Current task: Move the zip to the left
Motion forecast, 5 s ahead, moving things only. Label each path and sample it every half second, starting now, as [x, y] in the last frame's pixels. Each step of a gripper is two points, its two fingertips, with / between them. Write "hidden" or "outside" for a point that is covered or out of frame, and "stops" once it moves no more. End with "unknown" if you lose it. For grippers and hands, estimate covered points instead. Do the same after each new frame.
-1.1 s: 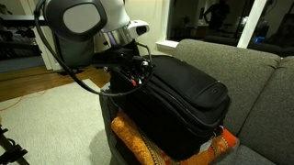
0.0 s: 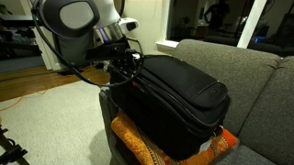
metal zipper pull: [131, 77] [124, 73] [117, 69] [116, 71] [116, 71] hidden hidden hidden hidden hidden hidden
robot gripper: [130, 77]/[132, 76] [123, 73]/[125, 72] [115, 69]/[118, 68] [115, 70]/[126, 67] [118, 72]/[133, 68] [124, 76]/[136, 73] [128, 79]/[137, 76] [130, 79]/[135, 77] [131, 79]/[134, 77] [130, 78]/[133, 77] [129, 77]/[132, 76]

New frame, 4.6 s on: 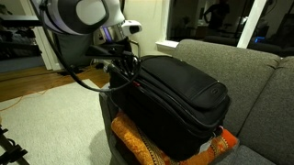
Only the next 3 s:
metal zipper pull: [132, 77] [130, 76] [128, 75] [123, 72] [119, 69] stops
robot gripper: [130, 78]/[133, 77] [128, 77]/[131, 76] [126, 75]/[129, 74] [122, 72]/[124, 71] [117, 69]/[120, 68] [112, 67]/[119, 64] [109, 66]/[119, 62]

